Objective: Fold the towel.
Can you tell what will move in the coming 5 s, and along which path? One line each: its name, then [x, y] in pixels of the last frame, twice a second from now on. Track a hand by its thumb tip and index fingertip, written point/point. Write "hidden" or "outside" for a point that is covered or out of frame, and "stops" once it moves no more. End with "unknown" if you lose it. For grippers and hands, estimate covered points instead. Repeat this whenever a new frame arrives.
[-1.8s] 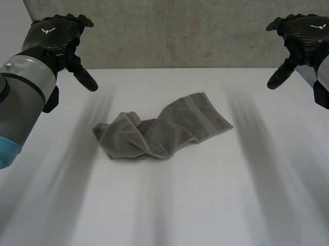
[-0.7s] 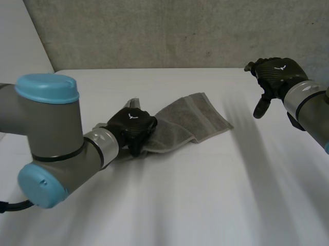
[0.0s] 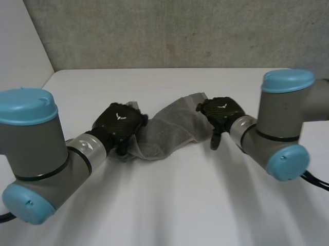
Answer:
gray towel: [163, 130] [161, 130] [177, 150] [190, 166] [194, 172] [196, 174] [196, 172] [195, 158] [194, 145] [189, 134] [167, 131]
left robot hand: [121, 153]/[145, 124] [117, 148]/[135, 126] [117, 159]/[132, 136] [126, 181]/[142, 156] [136, 193]/[157, 155] [132, 192]/[158, 147] [113, 178]/[145, 139] [107, 155]/[134, 121] [101, 132]/[124, 103] [96, 117]/[115, 91] [94, 136]/[112, 107]
right robot hand: [214, 148]/[198, 109] [190, 137]/[181, 121] [222, 155]/[206, 133] [242, 172]/[220, 147] [259, 196]/[234, 157] [272, 211]/[246, 163] [275, 201]/[250, 161] [286, 166]/[264, 136] [297, 130]/[277, 111] [302, 106]/[283, 93] [282, 127]/[261, 104]

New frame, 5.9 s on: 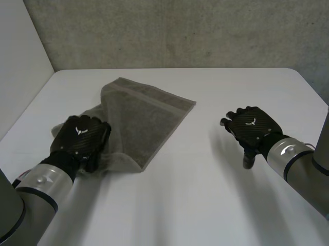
gray towel: [127, 125] [127, 123] [127, 121] [133, 130] [148, 157] [148, 161] [151, 145] [163, 125] [192, 127] [170, 76] [161, 97]
left robot hand: [91, 169]/[107, 136] [106, 166]/[125, 133] [121, 163]/[143, 130] [137, 159]/[161, 123] [128, 156]/[150, 117] [110, 152]/[129, 117] [97, 129]/[114, 95] [89, 103]/[102, 73] [96, 94]/[107, 73] [90, 78]/[100, 58] [82, 115]/[95, 84]
right robot hand: [248, 166]/[222, 124] [244, 168]/[220, 124] [241, 169]/[218, 124] [233, 165]/[213, 119] [209, 166]/[191, 124] [211, 176]/[191, 133] [233, 139]/[214, 105] [253, 88]/[240, 72] [264, 73]/[250, 58] [262, 59]/[251, 43] [262, 105]/[249, 85]

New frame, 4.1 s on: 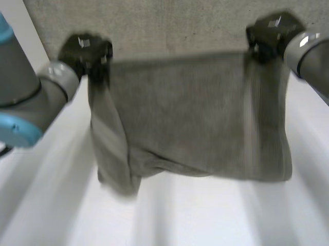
gray towel: [190, 118] [164, 65] [160, 105] [156, 136] [157, 137] [157, 136] [168, 122] [172, 130] [174, 140] stops
left robot hand: [99, 78]/[109, 60] [87, 78]/[98, 58] [81, 124]/[95, 91] [74, 164]/[91, 123] [69, 179]/[84, 150] [62, 180]/[77, 162] [38, 124]/[52, 104] [59, 116]/[71, 100] [90, 122]/[101, 106] [99, 129]/[111, 92] [99, 149]/[111, 102]
right robot hand: [261, 59]/[251, 45] [262, 58]/[251, 43] [262, 117]/[248, 95] [262, 164]/[245, 138] [263, 165]/[247, 139] [264, 166]/[248, 140] [302, 122]/[286, 100] [289, 117]/[273, 99] [264, 122]/[249, 105] [261, 125]/[243, 93] [272, 143]/[256, 108]

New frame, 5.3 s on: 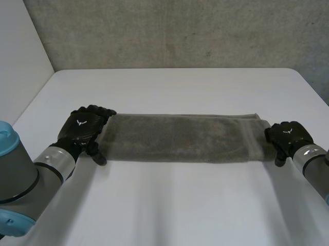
gray towel: [174, 138] [179, 140] [185, 143] [190, 145] [190, 145] [190, 145] [188, 146] [189, 148] [198, 152] [201, 157] [186, 160]
left robot hand: [103, 163]/[115, 113] [105, 161]/[117, 112] [106, 159]/[119, 110] [108, 157]/[121, 108] [143, 161]/[159, 135] [147, 167]/[162, 151] [140, 173]/[155, 154] [133, 173]/[147, 149] [131, 154]/[144, 121] [132, 141]/[142, 99] [147, 150]/[156, 111]
right robot hand: [279, 164]/[267, 136] [263, 159]/[249, 131] [247, 153]/[230, 125] [230, 148]/[212, 120] [246, 171]/[231, 137] [248, 178]/[235, 145] [247, 179]/[234, 147] [248, 171]/[235, 141] [252, 157]/[239, 129] [244, 148]/[228, 119] [201, 164]/[176, 126]

